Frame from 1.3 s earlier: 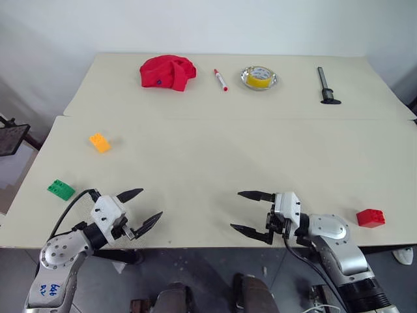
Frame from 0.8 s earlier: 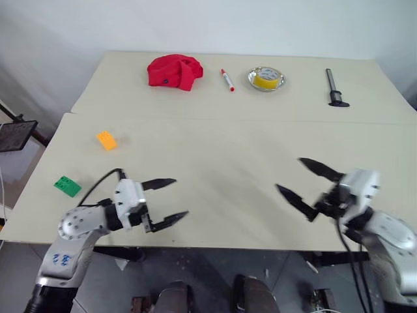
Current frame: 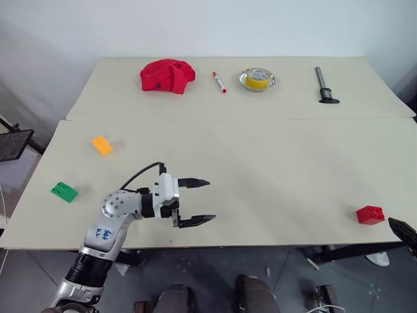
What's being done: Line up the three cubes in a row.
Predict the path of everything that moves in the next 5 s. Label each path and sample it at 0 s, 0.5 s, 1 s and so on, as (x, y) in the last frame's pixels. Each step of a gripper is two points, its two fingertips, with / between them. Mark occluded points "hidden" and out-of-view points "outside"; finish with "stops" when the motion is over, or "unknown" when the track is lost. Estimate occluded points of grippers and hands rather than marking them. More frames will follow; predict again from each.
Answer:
red cube: (371, 215) (337, 208) (292, 197) (253, 185) (249, 185) (250, 185) (251, 186) (253, 186) stops
green cube: (65, 192) (64, 191) (62, 192) (60, 192) (54, 195) (58, 194) (58, 193) (97, 187) (136, 181) (181, 178) (212, 182)
orange cube: (102, 145) (102, 145) (101, 144) (99, 143) (94, 146) (96, 145) (97, 145) (99, 144) (101, 144) stops
left gripper: (210, 183)/(216, 216) (202, 185)/(210, 216) (191, 187)/(201, 217) (180, 188)/(192, 217) (137, 177)/(160, 198) (21, 243)/(58, 227) (25, 213)/(62, 196) (75, 196)/(101, 191) (126, 180)/(140, 186) (181, 168)/(185, 182) (214, 169)/(216, 190)
right gripper: (416, 199)/(388, 218) (365, 189)/(344, 206) (301, 184)/(291, 201) (246, 177)/(247, 193) (242, 162)/(244, 193) (237, 177)/(237, 213) (231, 183)/(234, 219) (245, 181)/(246, 217) (260, 180)/(257, 214) (274, 183)/(268, 216) (276, 189)/(269, 222)

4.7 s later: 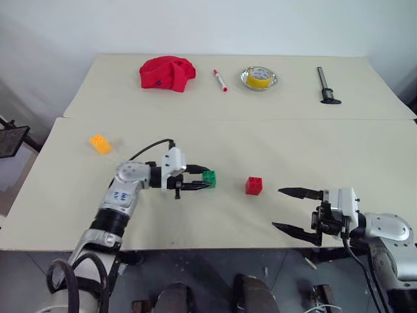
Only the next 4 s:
green cube: (208, 179) (215, 183) (211, 184) (216, 184) (214, 184) (212, 185) stops
orange cube: (101, 144) (104, 142) (98, 145) (106, 142) (104, 142) (102, 142) (143, 160) (168, 183) (169, 184)
left gripper: (210, 170)/(212, 185) (216, 169)/(218, 194) (108, 168)/(134, 179) (53, 200)/(87, 190) (74, 171)/(97, 165) (95, 142)/(108, 140) (136, 157)/(147, 163) (165, 175)/(170, 190) (166, 177)/(171, 193)
right gripper: (278, 190)/(272, 223) (276, 188)/(268, 221) (251, 160)/(242, 194) (246, 153)/(235, 183) (245, 152)/(232, 182) (244, 151)/(230, 180) (251, 158)/(237, 188) (260, 165)/(246, 194) (263, 167)/(248, 196)

